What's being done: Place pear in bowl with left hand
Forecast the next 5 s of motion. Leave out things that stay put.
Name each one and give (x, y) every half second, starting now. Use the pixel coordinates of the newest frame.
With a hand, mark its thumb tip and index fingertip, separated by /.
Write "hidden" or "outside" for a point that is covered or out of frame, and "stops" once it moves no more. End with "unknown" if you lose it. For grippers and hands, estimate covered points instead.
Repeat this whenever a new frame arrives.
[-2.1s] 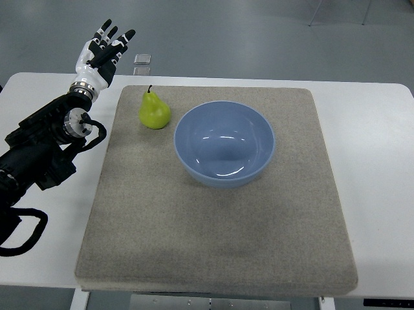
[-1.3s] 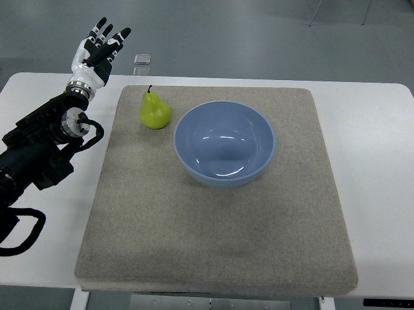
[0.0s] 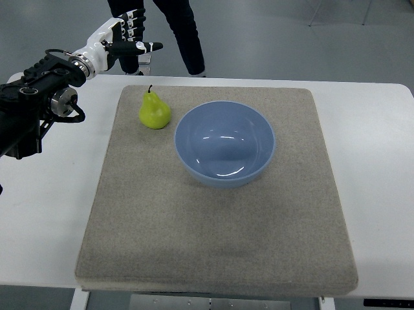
green pear: (155, 111) (155, 111) (155, 111) (155, 111) (154, 111) (154, 112) (154, 112) (154, 112) (153, 114) (156, 111) (168, 85)
black and white robot hand: (161, 46)/(143, 11) (160, 75)/(161, 28) (154, 90)/(167, 48) (148, 105)/(173, 67) (143, 117)/(175, 83) (141, 126)/(173, 92) (140, 130)/(170, 99) (142, 129)/(168, 103) (146, 127)/(166, 107) (149, 125)/(169, 103) (160, 100)/(181, 76)

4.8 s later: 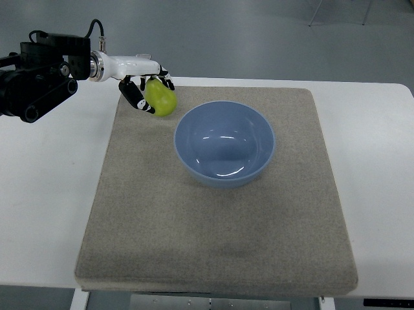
green pear: (160, 98) (177, 69) (222, 94) (237, 113) (233, 123) (230, 135) (228, 149) (229, 155) stops
black and white robot hand: (153, 112)/(173, 89) (170, 85)/(192, 59) (210, 110)/(240, 86) (224, 128)/(255, 107) (220, 137)/(251, 117) (219, 141)/(254, 118) (220, 141)/(262, 113) (211, 118)/(252, 83) (196, 89)/(224, 46) (181, 70)/(189, 20) (166, 60)/(151, 17)

